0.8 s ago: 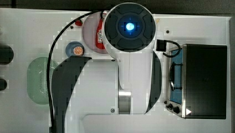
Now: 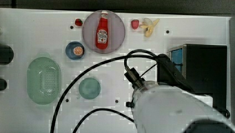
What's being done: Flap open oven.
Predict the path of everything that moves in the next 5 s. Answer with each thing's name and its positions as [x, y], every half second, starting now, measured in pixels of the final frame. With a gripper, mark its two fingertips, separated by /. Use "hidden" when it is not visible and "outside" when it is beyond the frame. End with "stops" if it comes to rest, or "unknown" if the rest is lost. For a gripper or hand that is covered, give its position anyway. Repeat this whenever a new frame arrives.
blue oven door: [176, 75] [176, 75] [176, 75] [176, 75] [176, 75] [176, 75] [176, 75] [171, 75] [165, 75] [158, 75] [156, 75]
gripper: [148, 97]/[135, 79] [144, 89]/[138, 82] [170, 94]/[163, 89] [199, 88]/[191, 85] [188, 80]/[181, 79] [183, 81]/[177, 80] [184, 80]/[178, 80] [176, 78]/[169, 79] [161, 75]/[156, 76] [145, 76]/[141, 77] [143, 78]/[139, 78]

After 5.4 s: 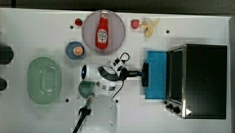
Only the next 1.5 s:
gripper: [141, 75]/[138, 75] [132, 66]/[128, 63] [128, 60]/[124, 53] [136, 73]/[132, 66]

